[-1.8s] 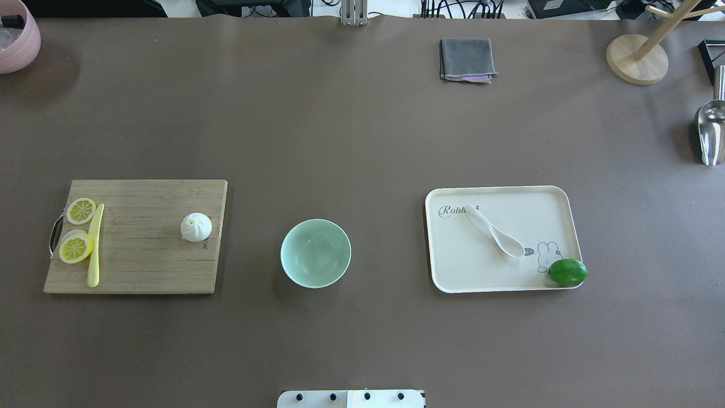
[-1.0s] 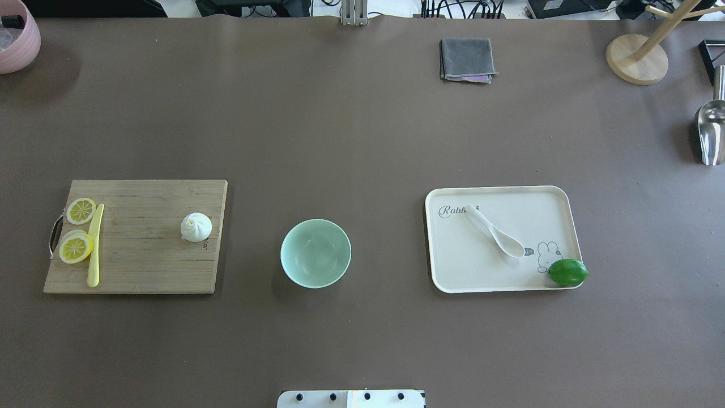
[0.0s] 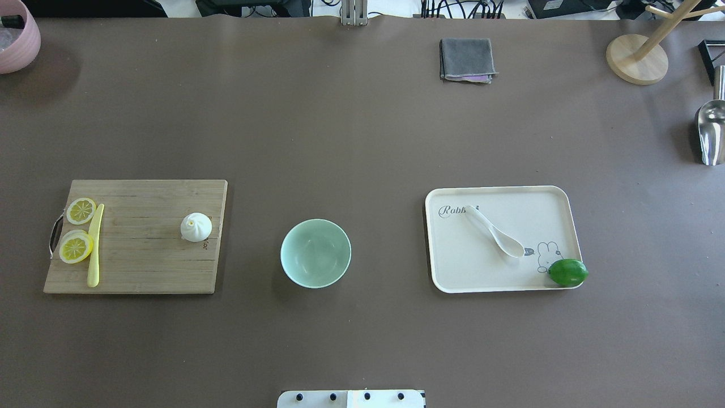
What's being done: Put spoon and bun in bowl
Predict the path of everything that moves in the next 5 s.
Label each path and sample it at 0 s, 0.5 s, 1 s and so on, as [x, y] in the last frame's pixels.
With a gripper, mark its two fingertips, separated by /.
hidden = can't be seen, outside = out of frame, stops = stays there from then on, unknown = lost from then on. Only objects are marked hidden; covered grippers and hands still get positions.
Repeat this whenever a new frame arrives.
white ceramic spoon: [497, 233] [497, 233] [497, 233] [497, 233] [497, 233] [497, 233] [497, 234] [495, 235] [494, 237] [497, 229] [484, 219]
robot's right gripper: outside [705, 198]/outside [615, 203]/[649, 193] [523, 212]/[555, 199] [493, 233]/[523, 218] [484, 245]/[510, 230] [479, 243]/[502, 229] [481, 241]/[498, 230] [486, 237]/[492, 234] [492, 229]/[495, 228] [487, 212]/[490, 211]

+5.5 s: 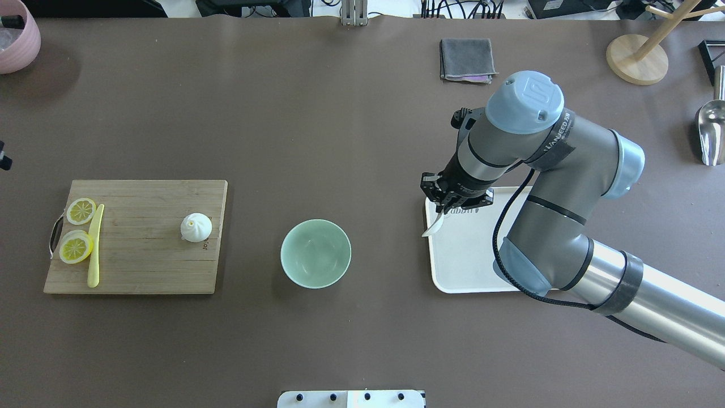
white ceramic spoon: [442, 218] [377, 242] [341, 252] [329, 252] [328, 250] [327, 249] stops
white steamed bun: [196, 227] [196, 227] [196, 227] [196, 227] [196, 227] [197, 228] [224, 225] [260, 237] [298, 257] [317, 267] [317, 267]
robot's left gripper: outside/[9, 165] [74, 174]/[118, 168] [117, 185]/[160, 178] [140, 197]/[183, 190] [161, 223]/[205, 214] [180, 240]/[214, 234] [214, 235]/[225, 232] [277, 254]/[283, 251] [305, 274]/[317, 269] [246, 247]/[290, 231] [146, 201]/[190, 197]
robot's right gripper: [439, 209]/[442, 210] [380, 234]/[383, 236] [345, 241]/[348, 243] [334, 241]/[340, 246] [326, 212]/[361, 239] [354, 197]/[391, 224] [386, 199]/[424, 225] [416, 200]/[456, 223] [427, 200]/[468, 222] [448, 193]/[489, 213] [505, 182]/[549, 195]

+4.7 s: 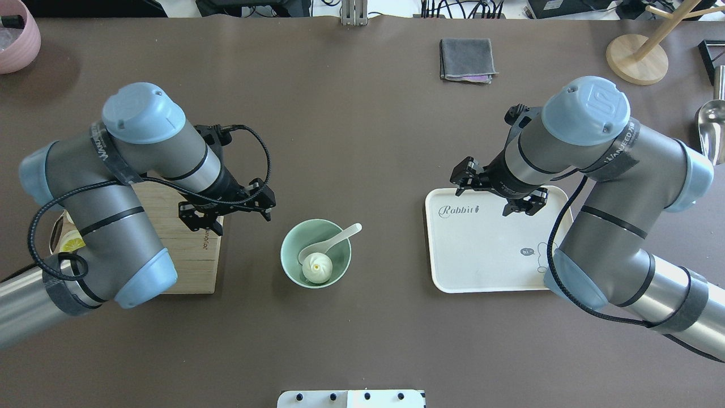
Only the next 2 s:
robot's left gripper: [220, 230]/[263, 218] [108, 190]/[151, 190] outside/[36, 169] outside outside
robot's right gripper: [461, 192]/[503, 210] [533, 178]/[578, 189] [637, 163]/[682, 169] [716, 162]/outside outside

